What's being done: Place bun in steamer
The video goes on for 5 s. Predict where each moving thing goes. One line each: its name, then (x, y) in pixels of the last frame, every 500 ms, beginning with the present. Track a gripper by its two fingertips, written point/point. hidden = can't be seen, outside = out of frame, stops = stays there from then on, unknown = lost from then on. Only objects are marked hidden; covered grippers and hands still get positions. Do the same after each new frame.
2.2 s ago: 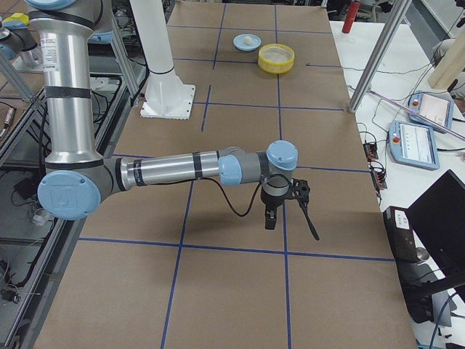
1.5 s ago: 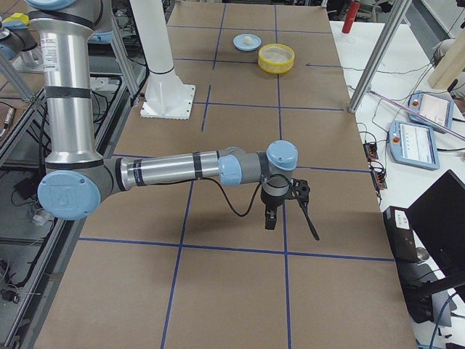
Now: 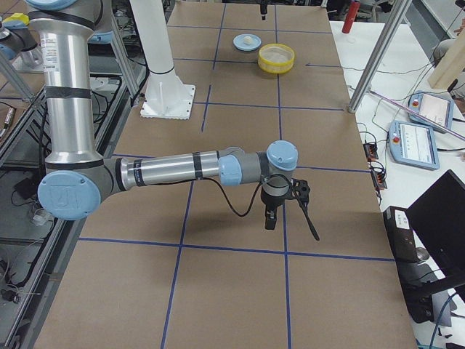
white bun: (248, 41) (248, 41) (248, 41) (248, 41) (248, 41) (248, 41) (248, 41) (248, 40) (248, 37) (252, 28) (266, 21)
left gripper: (264, 20)/(264, 17) (255, 31)/(255, 28) (249, 39)/(249, 36) (248, 41)/(248, 38) (247, 43)/(247, 40) (246, 43)/(246, 40) (246, 43)/(246, 41) (246, 42)/(246, 40) (247, 39)/(247, 36) (251, 30)/(251, 28) (266, 24)/(266, 21)

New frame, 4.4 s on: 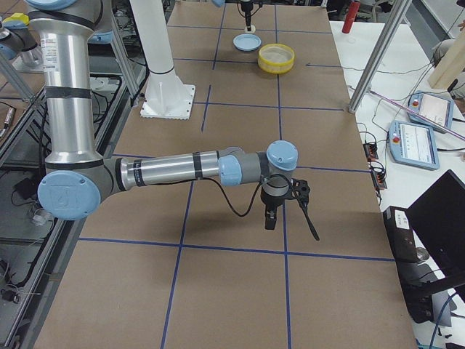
white bun: (250, 29) (265, 22) (278, 17) (277, 30) (276, 43) (275, 56) stops
left gripper: (249, 31)/(249, 28) (264, 25)/(264, 22) (277, 20)/(277, 17) (276, 33)/(276, 30) (275, 45)/(275, 42) (274, 58)/(274, 55) (275, 52)/(275, 49) (276, 46)/(276, 43) outside outside outside

